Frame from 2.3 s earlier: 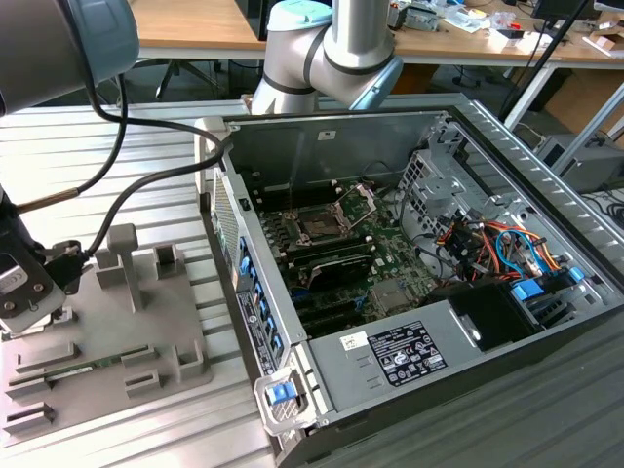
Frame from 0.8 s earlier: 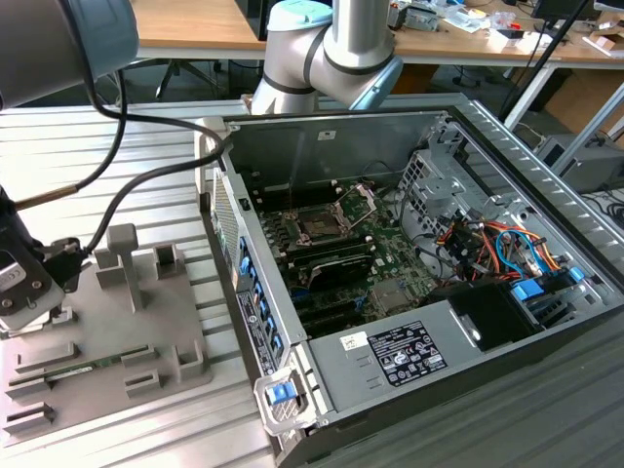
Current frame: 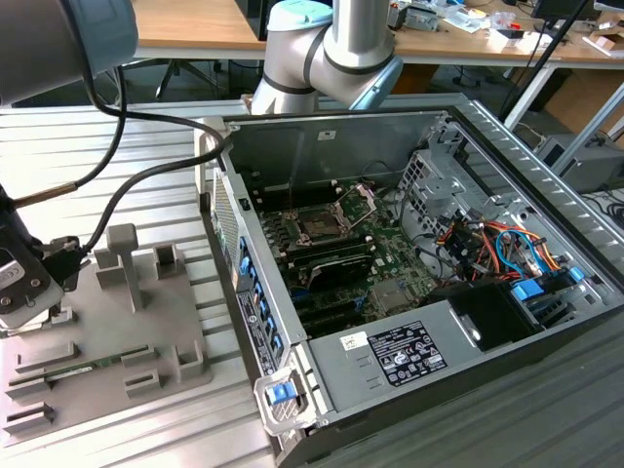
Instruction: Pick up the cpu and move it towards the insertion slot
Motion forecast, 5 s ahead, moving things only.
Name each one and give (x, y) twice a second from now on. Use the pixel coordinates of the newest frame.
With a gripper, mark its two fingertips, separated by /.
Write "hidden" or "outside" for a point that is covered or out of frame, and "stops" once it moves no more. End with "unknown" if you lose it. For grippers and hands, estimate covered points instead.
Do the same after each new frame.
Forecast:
silver CPU chip: (20, 325) (20, 323) (19, 322) (19, 321) (18, 320) (17, 319) (15, 316) (14, 314) stops
gripper: (0, 331)/(42, 321) (0, 329)/(41, 320) (0, 328)/(41, 318) (0, 327)/(40, 317) (0, 326)/(39, 316) (0, 325)/(38, 315) (0, 323)/(37, 313) (0, 321)/(35, 311) stops

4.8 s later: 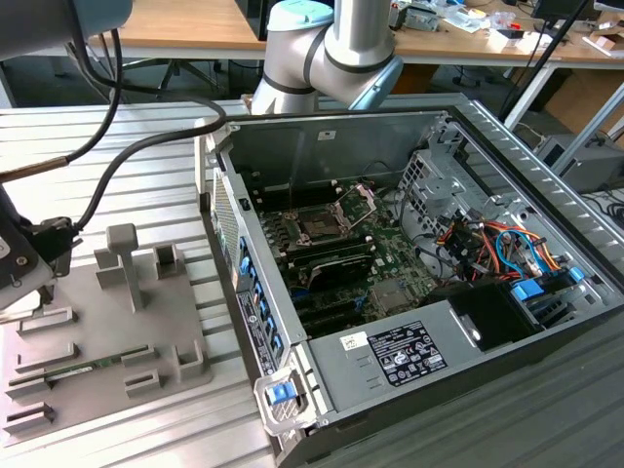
silver CPU chip: (12, 311) (11, 310) (10, 309) (9, 307) (9, 306) (8, 305) (7, 303) stops
gripper: (0, 318)/(33, 309) (0, 316)/(32, 308) (0, 315)/(32, 307) (0, 314)/(31, 305) (0, 313)/(30, 304) (0, 312)/(29, 303) (0, 311)/(28, 302) (0, 311)/(28, 301) stops

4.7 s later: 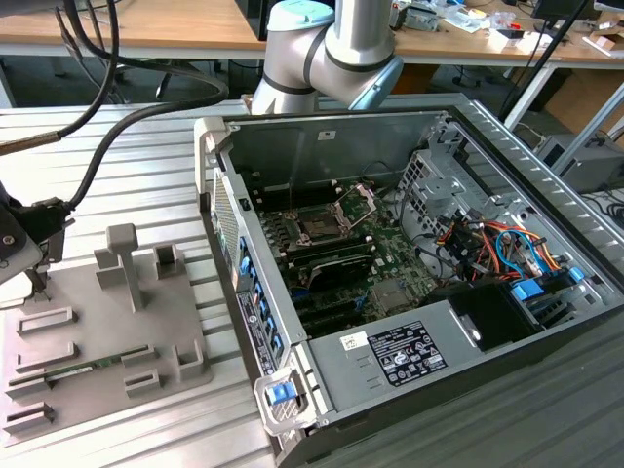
silver CPU chip: (5, 300) (4, 299) (3, 297) (3, 295) (2, 293) (2, 292) (1, 291) (1, 289) (1, 288) stops
gripper: (0, 308)/(25, 298) (0, 306)/(25, 297) (0, 305)/(24, 295) (0, 303)/(22, 293) (0, 301)/(21, 291) (0, 300)/(20, 290) (0, 298)/(19, 289) (0, 297)/(18, 287) (0, 296)/(16, 286) (0, 294)/(15, 284) (0, 292)/(13, 282)

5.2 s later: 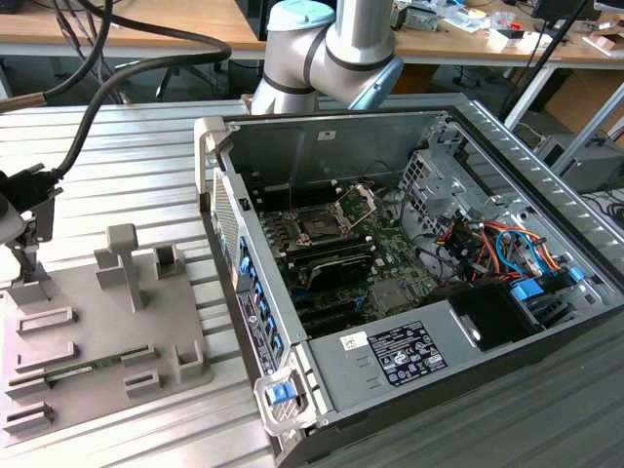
silver CPU chip: (0, 284) (0, 281) (0, 280) (0, 278) (0, 277) (0, 276) (0, 275) (0, 273) (0, 272) (0, 271) hidden
gripper: (0, 291)/(13, 281) (0, 289)/(11, 279) (0, 287)/(10, 277) (0, 285)/(8, 275) (0, 284)/(7, 274) (0, 283)/(6, 273) (0, 282)/(5, 272) (0, 280)/(4, 271) stops

